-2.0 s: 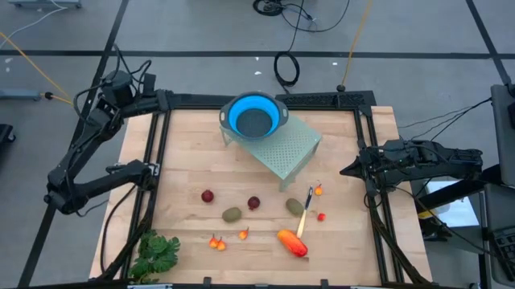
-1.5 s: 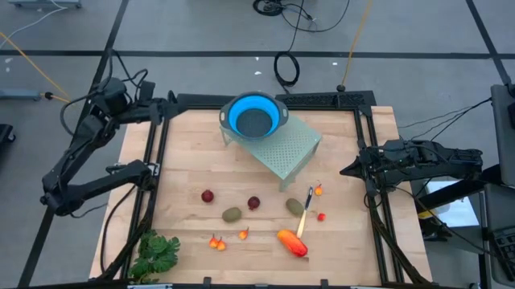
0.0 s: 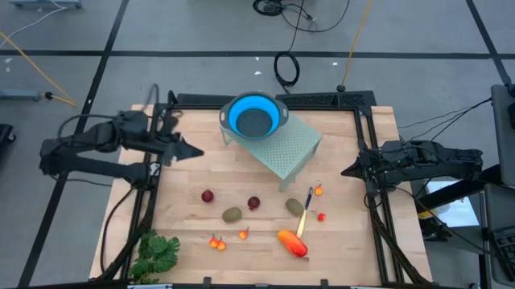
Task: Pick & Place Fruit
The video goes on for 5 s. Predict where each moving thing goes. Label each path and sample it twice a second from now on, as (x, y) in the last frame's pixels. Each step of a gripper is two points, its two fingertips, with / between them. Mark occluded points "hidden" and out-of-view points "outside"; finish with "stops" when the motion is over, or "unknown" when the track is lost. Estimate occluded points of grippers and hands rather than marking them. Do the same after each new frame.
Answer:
robot's left gripper: (206, 155)/(206, 155) (218, 184)/(218, 184) (221, 207)/(221, 207) (223, 215)/(223, 215) (221, 210)/(221, 210) (222, 208)/(222, 208) (233, 213)/(233, 213) (234, 224)/(234, 224) (234, 224)/(235, 225) (232, 216)/(238, 230) (231, 211)/(238, 231)
robot's right gripper: (341, 174)/(341, 174) (341, 174)/(341, 174) (347, 170)/(347, 170) (354, 167)/(354, 167) (339, 180)/(339, 180) (331, 184)/(331, 184) stops

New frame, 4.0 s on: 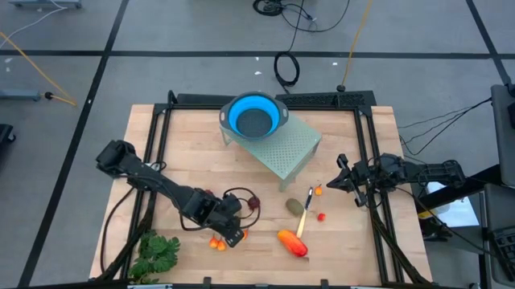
robot's left gripper: (234, 224)/(235, 225) (232, 216)/(238, 230) (231, 211)/(238, 231) (230, 210)/(236, 228) (230, 207)/(235, 225) (227, 207)/(233, 225) (228, 208)/(234, 225) (228, 206)/(233, 224) (231, 207)/(234, 225) (232, 212)/(234, 221) (227, 206)/(230, 216)

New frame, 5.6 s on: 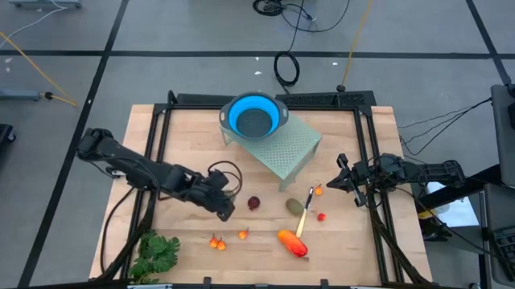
brown kiwi: hidden (226, 205) (229, 204) (232, 193) (237, 177) (246, 146) (246, 111) (243, 100) (250, 104) (255, 109) (253, 116)
robot's left gripper: (226, 198)/(233, 204) (228, 203)/(237, 205) (231, 204)/(240, 205) (240, 182)/(247, 190) (243, 168)/(248, 178) (250, 137)/(255, 148) (245, 103)/(252, 112) (243, 98)/(251, 106) (252, 103)/(259, 110) (255, 108)/(262, 115) (250, 115)/(257, 122)

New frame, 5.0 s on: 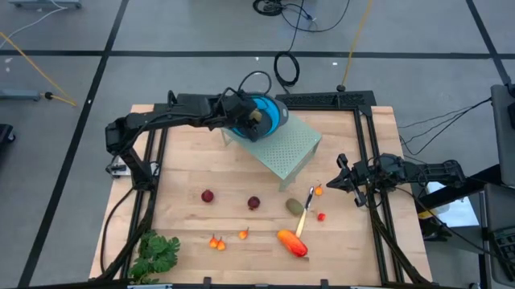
robot's left gripper: (250, 115)/(257, 122) (247, 116)/(254, 123) (246, 116)/(253, 124) (246, 115)/(254, 124) (248, 113)/(257, 123) (244, 103)/(254, 114) (241, 110)/(250, 120) (243, 121)/(251, 132) (246, 129)/(250, 135) (248, 135)/(249, 137) (250, 151)/(250, 151)

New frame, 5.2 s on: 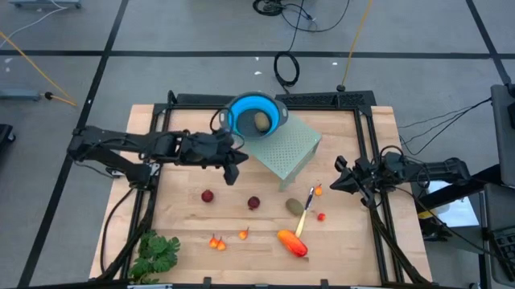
robot's left gripper: (247, 156)/(248, 157) (222, 155)/(222, 157) (205, 155)/(205, 156) (199, 156)/(199, 157) (196, 156)/(196, 157) (196, 157)/(196, 158) (196, 160)/(196, 161) (198, 166)/(198, 167) stops
robot's right gripper: (330, 187)/(330, 187) (327, 182)/(327, 182) (329, 176)/(329, 176) (322, 181)/(322, 181) (312, 204)/(312, 204) (297, 228)/(297, 228) (281, 242)/(281, 242) (281, 241)/(281, 241) (287, 237)/(287, 237) (289, 240)/(289, 240) (295, 237)/(296, 231)

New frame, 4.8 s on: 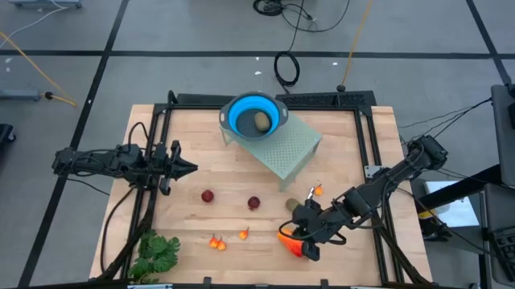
robot's right gripper: (293, 238)/(294, 235) (296, 241)/(298, 232) (295, 242)/(297, 233) (295, 242)/(297, 233) (295, 244)/(300, 229) (293, 247)/(296, 230) (286, 250)/(289, 234) (288, 247)/(293, 232) (300, 264)/(307, 250) (302, 260)/(309, 246) (301, 259)/(306, 243)

